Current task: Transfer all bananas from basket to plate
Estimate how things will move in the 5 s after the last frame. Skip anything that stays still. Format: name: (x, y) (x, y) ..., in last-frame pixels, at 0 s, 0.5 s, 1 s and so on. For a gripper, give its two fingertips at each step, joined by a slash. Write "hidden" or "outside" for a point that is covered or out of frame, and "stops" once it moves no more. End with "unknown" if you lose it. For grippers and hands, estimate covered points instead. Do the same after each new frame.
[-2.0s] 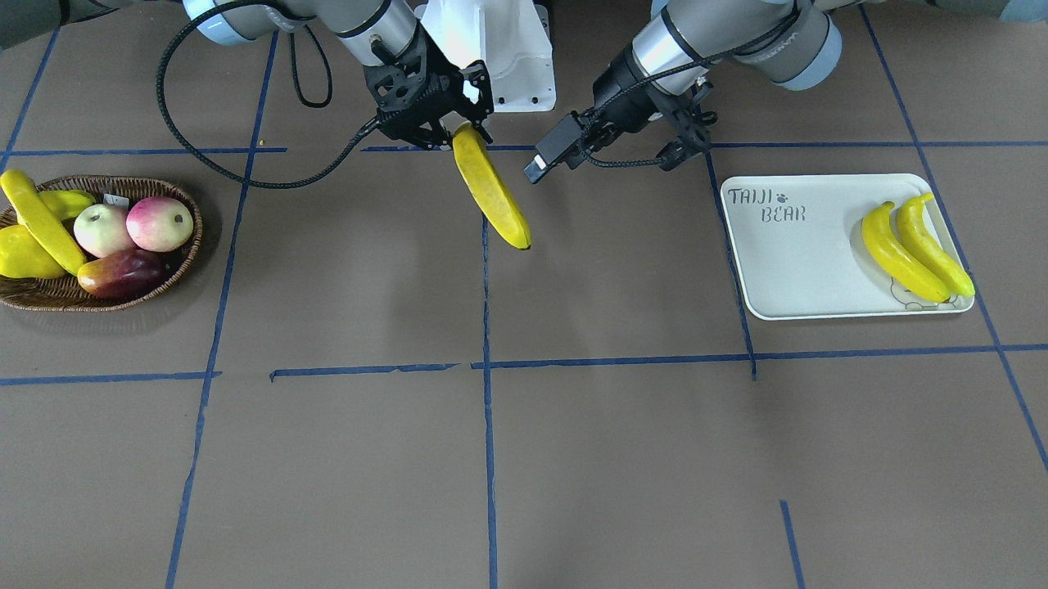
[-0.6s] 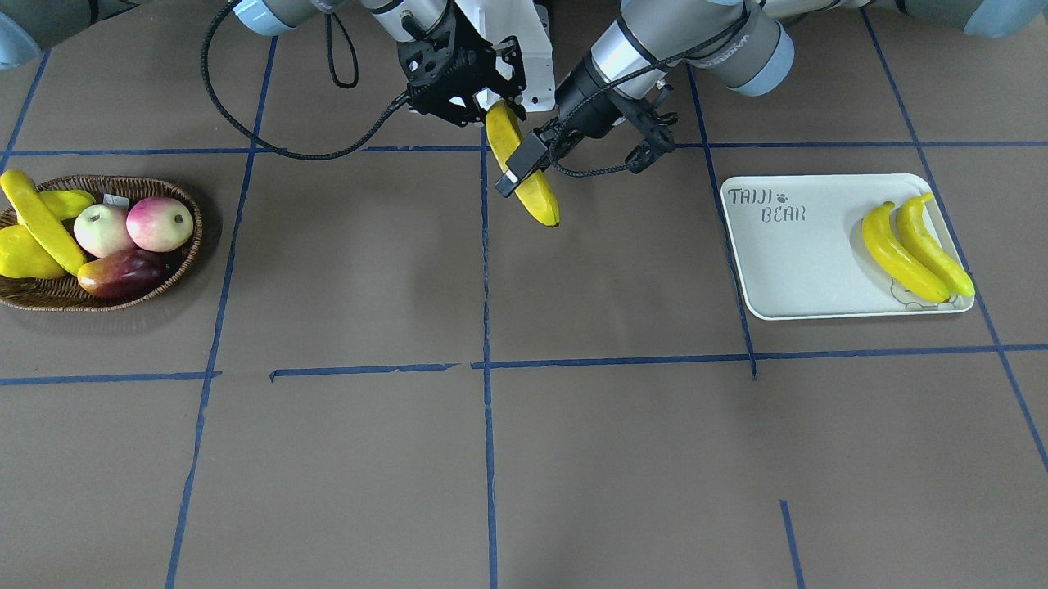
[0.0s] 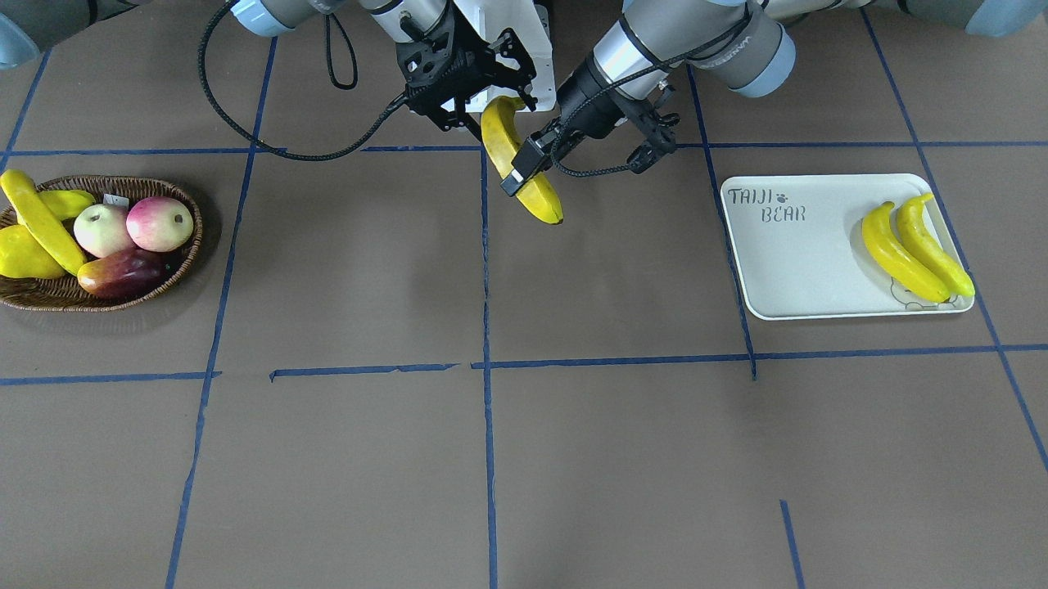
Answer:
yellow banana: (516, 164) (590, 189) (665, 214) (742, 233) (823, 246) (865, 254) (868, 258) stops
robot's left gripper: (514, 185)/(503, 191) (533, 197)/(522, 203) (627, 234)/(618, 243) (761, 255)/(753, 265) (841, 267)/(833, 278) (885, 275)/(876, 287) (889, 254)/(864, 284) (848, 228)/(819, 251) (842, 222)/(812, 243) stops
robot's right gripper: (535, 111)/(493, 136) (512, 112)/(456, 143) (418, 171)/(357, 185) (334, 195)/(269, 208) (320, 194)/(255, 206) (322, 192)/(257, 205) (311, 186)/(246, 200) (218, 169)/(151, 187) (82, 151)/(12, 179) (49, 172)/outside (51, 183)/outside

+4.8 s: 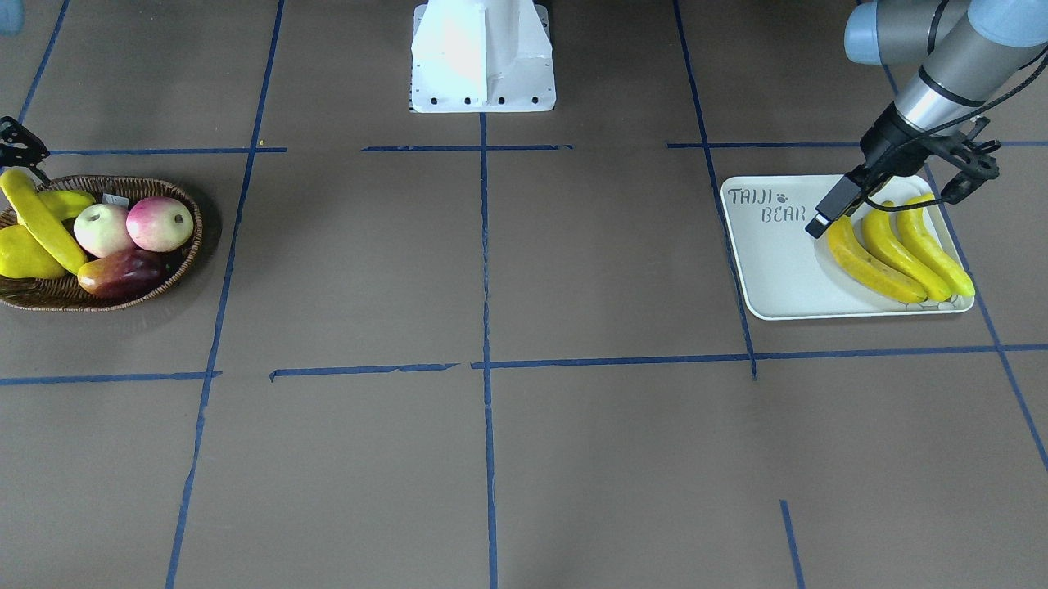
yellow banana: (43, 221) (43, 221) (42, 221) (36, 222) (31, 222) (49, 220) (175, 225) (356, 234) (409, 221) (437, 203) (462, 185)
robot's left gripper: (841, 216)/(811, 236) (839, 216)/(810, 236) (839, 216)/(809, 236) (839, 216)/(809, 236) (835, 216)/(805, 235) (809, 217)/(776, 233) (740, 214)/(703, 221) (659, 199)/(623, 207) (588, 180)/(555, 191) (541, 170)/(509, 178) (514, 173)/(483, 179)
robot's right gripper: (48, 181)/outside (56, 184)/outside (52, 190)/(10, 210) (40, 196)/(17, 207) (28, 187)/(4, 199) (56, 183)/(33, 197) (175, 197)/(155, 212) (348, 198)/(328, 212) (431, 174)/(409, 188) (475, 149)/(454, 163) (491, 132)/(471, 147)

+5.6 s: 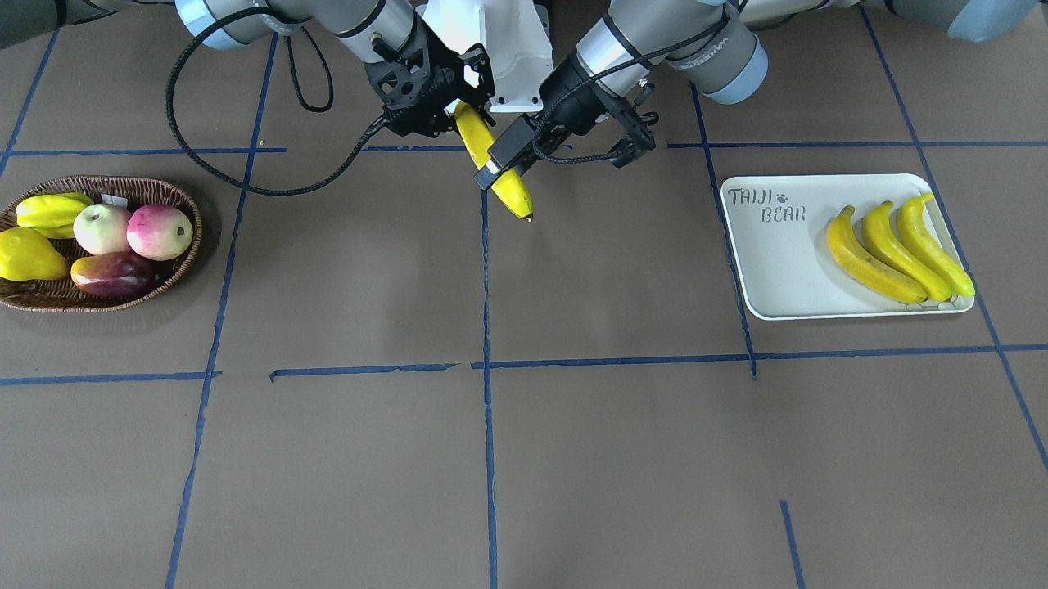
yellow banana: (493, 162) (490, 160) (488, 158) (540, 172) (655, 205) (770, 237) (831, 248) (839, 255) stops
robot's left gripper: (505, 176)/(476, 185) (489, 180)/(474, 189) (486, 185)/(477, 190) (524, 206)/(516, 213) (625, 247)/(617, 256) (770, 264)/(761, 273) (856, 276)/(845, 285) (859, 277)/(849, 287) (857, 272)/(835, 293) (889, 246)/(851, 268) (1004, 210)/(951, 215)
robot's right gripper: (495, 123)/(475, 138) (496, 123)/(475, 137) (508, 103)/(460, 136) (464, 101)/(409, 137) (374, 156)/(316, 181) (273, 192)/(207, 214) (141, 198)/(73, 228) (111, 194)/(44, 226) (110, 194)/(42, 226) (97, 195)/(27, 227) (28, 195)/outside

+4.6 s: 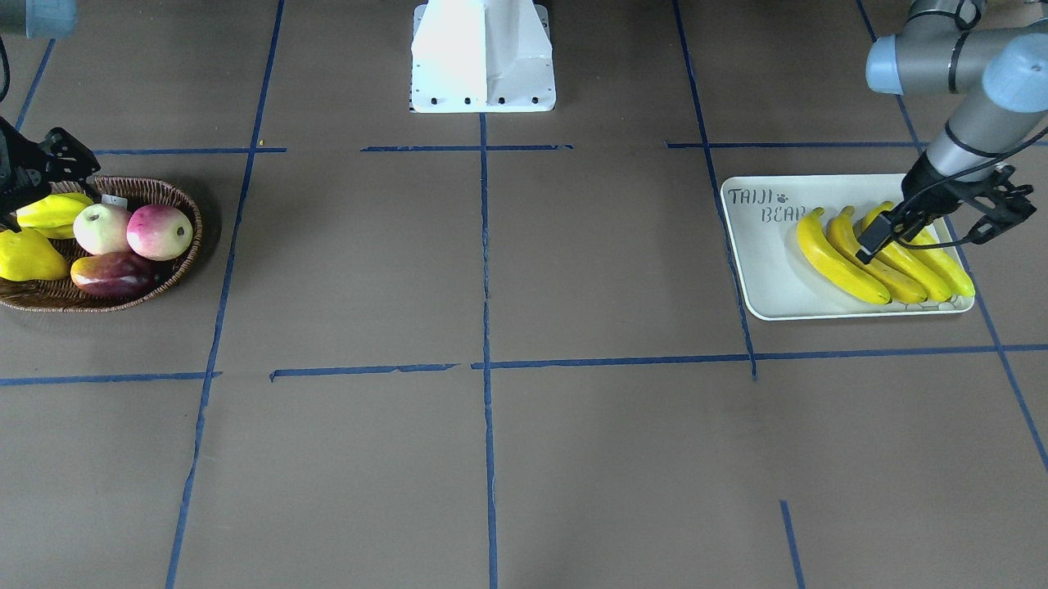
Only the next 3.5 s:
robot's left gripper: (921, 234)/(878, 251) (1037, 202)/(979, 204) outside/(1040, 168) outside/(1046, 158) stops
robot's right gripper: (85, 195)/(14, 226) (4, 197)/outside outside outside stops

